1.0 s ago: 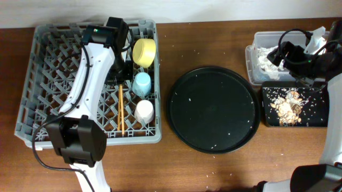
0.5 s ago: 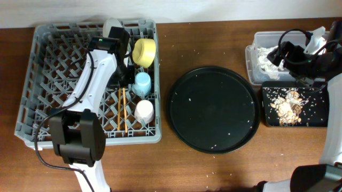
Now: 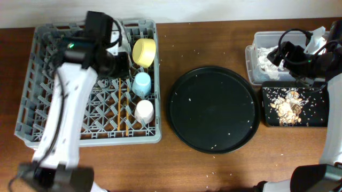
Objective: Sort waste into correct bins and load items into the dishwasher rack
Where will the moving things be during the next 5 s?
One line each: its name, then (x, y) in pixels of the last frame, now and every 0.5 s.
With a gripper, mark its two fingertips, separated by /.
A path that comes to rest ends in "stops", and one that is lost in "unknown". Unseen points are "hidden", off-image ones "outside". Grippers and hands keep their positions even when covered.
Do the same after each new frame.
robot's left gripper: (115, 72)/(127, 71) (107, 74)/(140, 75) (107, 74)/(140, 75) (107, 74)/(140, 75) (107, 74)/(140, 75) (107, 74)/(140, 75) (90, 62)/(126, 61) (85, 124)/(112, 119) stops
robot's right gripper: (268, 56)/(289, 71) (268, 56)/(289, 71) (269, 59)/(294, 72) (261, 59)/(297, 60) (235, 115)/(262, 111) (232, 119)/(259, 115) stops

